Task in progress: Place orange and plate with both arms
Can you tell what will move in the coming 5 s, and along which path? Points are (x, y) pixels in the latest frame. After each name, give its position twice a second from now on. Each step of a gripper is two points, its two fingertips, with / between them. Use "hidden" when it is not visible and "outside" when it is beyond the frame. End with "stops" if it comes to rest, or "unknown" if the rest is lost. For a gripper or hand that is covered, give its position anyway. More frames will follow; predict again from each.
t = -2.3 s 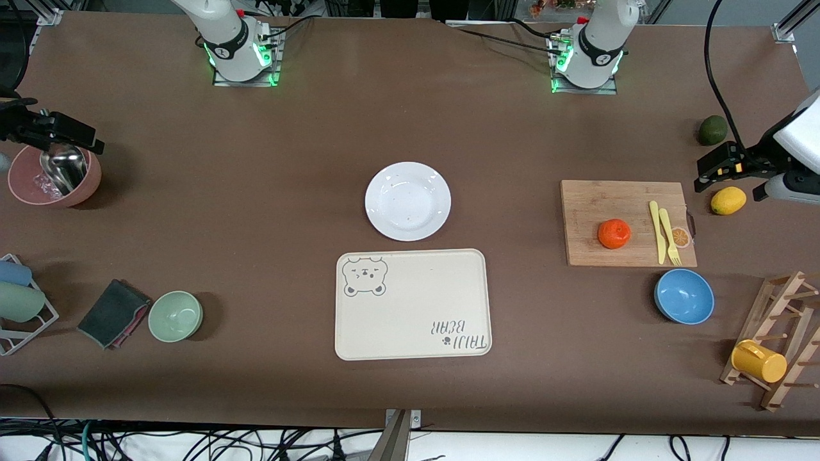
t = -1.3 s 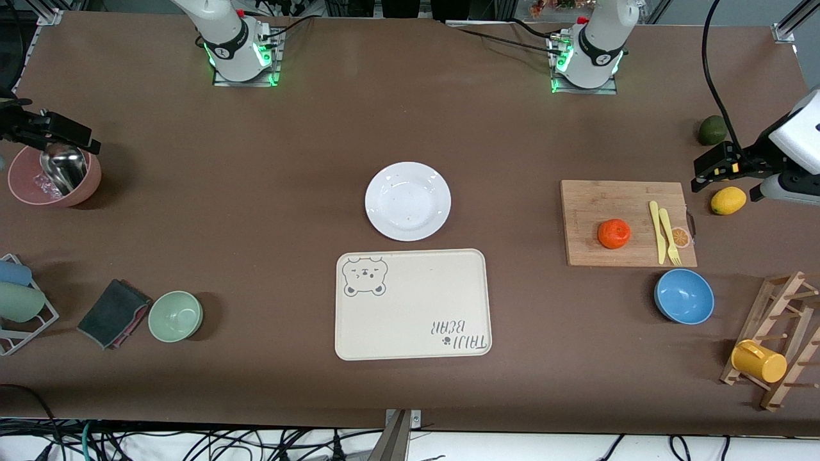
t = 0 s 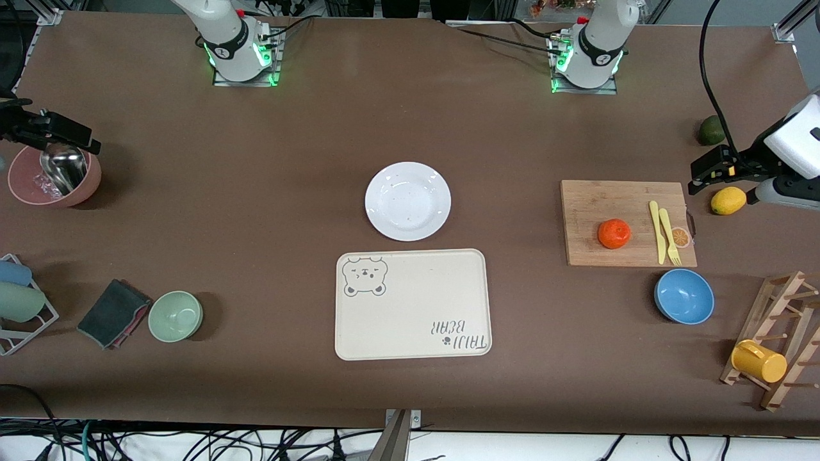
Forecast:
orange: (614, 233) (614, 233) (614, 233) (614, 233) (614, 233) (614, 233) (613, 234) (589, 233) (539, 229) (490, 226) hidden
robot's left gripper: (692, 189)/(746, 198) (691, 190)/(745, 199) (703, 223)/(755, 228) (678, 244)/(721, 247) (625, 247)/(663, 252) (606, 242)/(640, 247) (601, 233)/(634, 238) (601, 232)/(626, 236) (601, 238)/(626, 242) (505, 226)/(530, 228) (418, 207)/(442, 207)

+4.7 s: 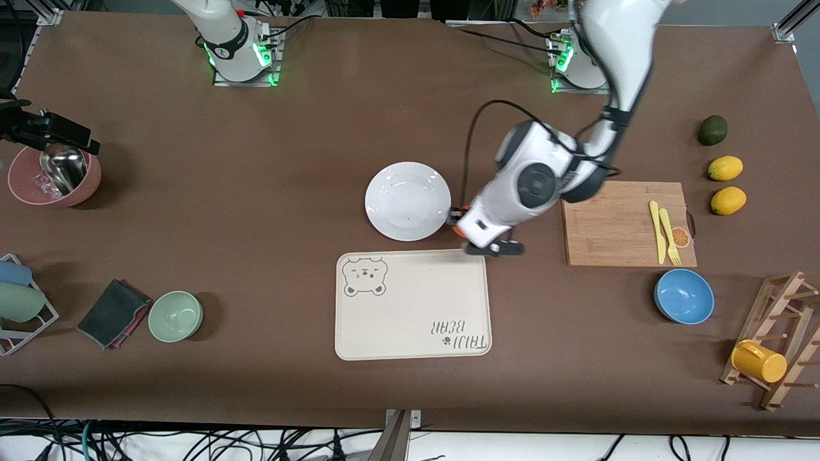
orange: (466, 224) hidden hidden hidden (409, 199) stops
robot's left gripper: (455, 222)/(480, 222) (403, 198)/(427, 196) (397, 206)/(428, 201) (420, 215)/(455, 206) (491, 236)/(527, 225) (568, 244)/(606, 238) (628, 245)/(668, 243) (645, 233)/(686, 232) (682, 224)/(727, 222) (705, 186)/(756, 187) (698, 178)/(749, 179)

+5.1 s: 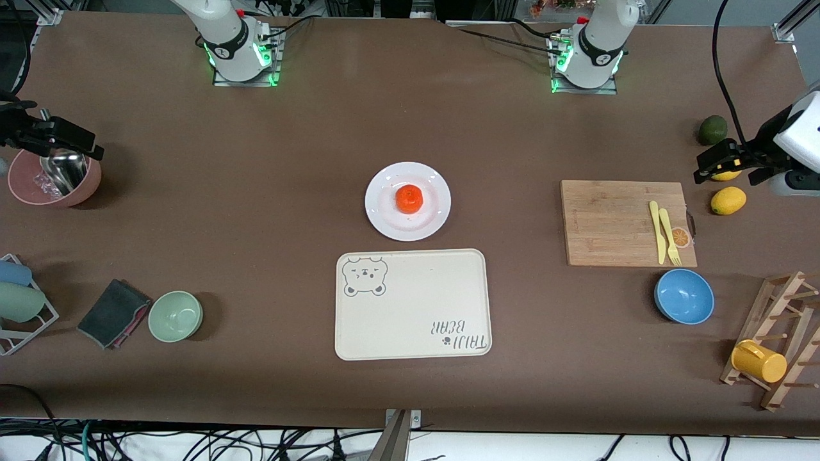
robot's left gripper: (698, 178)/(749, 179) (702, 178)/(753, 180) (705, 179)/(758, 180) (706, 192)/(759, 194) stops
robot's right gripper: (51, 152)/(99, 155) (61, 161)/(108, 162) (82, 156)/(128, 146) (146, 161)/(177, 143) (239, 195)/(259, 185) (313, 209)/(329, 202) (355, 212)/(369, 204) (365, 210)/(380, 201) (367, 211)/(380, 204) (373, 211)/(381, 206) (379, 208)/(383, 205)

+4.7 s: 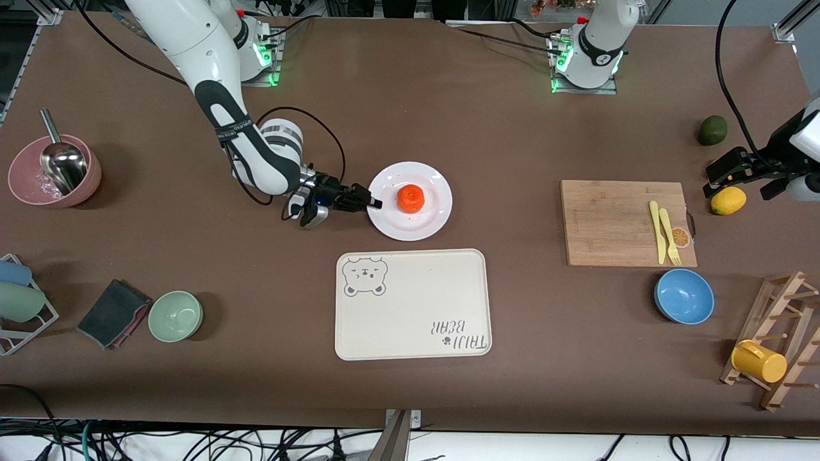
orange: (410, 199) (411, 203) (413, 221) (416, 263) (417, 290) (418, 295) stops
white plate: (410, 201) (409, 205) (410, 222) (413, 263) (413, 289) (412, 293) stops
robot's right gripper: (376, 209)/(382, 205) (381, 207)/(382, 206) (379, 222)/(380, 222) (380, 266)/(380, 266) (380, 292)/(381, 292) (379, 295)/(380, 295) (372, 298)/(382, 297) (348, 298)/(369, 291) (277, 271)/(303, 258) (178, 244)/(212, 230) (117, 188)/(163, 179)

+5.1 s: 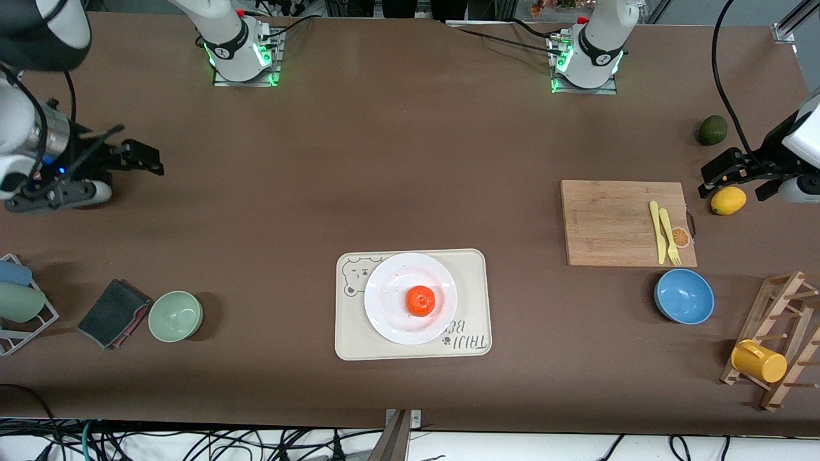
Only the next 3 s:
robot's right gripper: (113, 181)/(160, 172) (75, 156)/(126, 152) (70, 167)/(118, 164) (58, 163)/(108, 161) (52, 159)/(104, 157) (52, 154)/(104, 152) (51, 150)/(102, 149)

